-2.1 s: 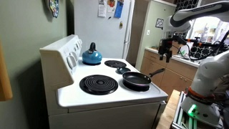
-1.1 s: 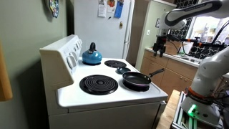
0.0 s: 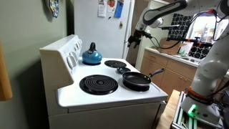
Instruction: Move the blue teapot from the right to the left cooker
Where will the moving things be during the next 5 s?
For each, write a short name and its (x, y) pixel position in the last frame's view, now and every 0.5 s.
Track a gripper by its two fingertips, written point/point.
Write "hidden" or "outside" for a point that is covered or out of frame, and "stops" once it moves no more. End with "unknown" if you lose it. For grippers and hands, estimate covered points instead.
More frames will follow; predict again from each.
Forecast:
gripper: (134, 48)/(129, 47) (133, 47)/(127, 46) (123, 44)/(116, 41) (119, 44)/(112, 42) (112, 43)/(105, 41) (104, 42)/(97, 39) (100, 44)/(93, 39) (98, 44)/(91, 39) (96, 46)/(90, 41) (93, 46)/(90, 44) (92, 47)/(89, 44)

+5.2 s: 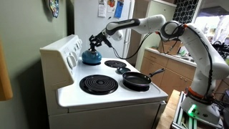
blue teapot: (92, 55) (92, 55) (91, 55) (91, 55) (90, 54) (90, 54) (90, 55) (90, 56) (91, 58) (92, 59) (93, 61)

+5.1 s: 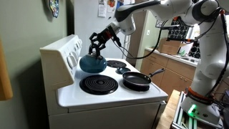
blue teapot: (93, 61) (96, 62) (97, 63) (94, 68) (94, 70) (96, 73) (97, 74) (99, 74) stops
gripper: (91, 49)/(90, 48) (93, 50)/(92, 49) (94, 51)/(93, 50) (92, 55)/(91, 54) (91, 56)/(90, 55) (93, 60)/(92, 59) (97, 61)/(96, 60) (99, 60)/(98, 60) (99, 60)/(97, 58) (105, 56)/(98, 48) (120, 56)/(110, 49)

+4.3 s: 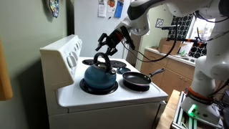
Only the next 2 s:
gripper: (102, 58)/(97, 51) (113, 56)/(104, 46) (128, 53)/(118, 50) (123, 43)/(113, 39) (120, 40)/(111, 35)

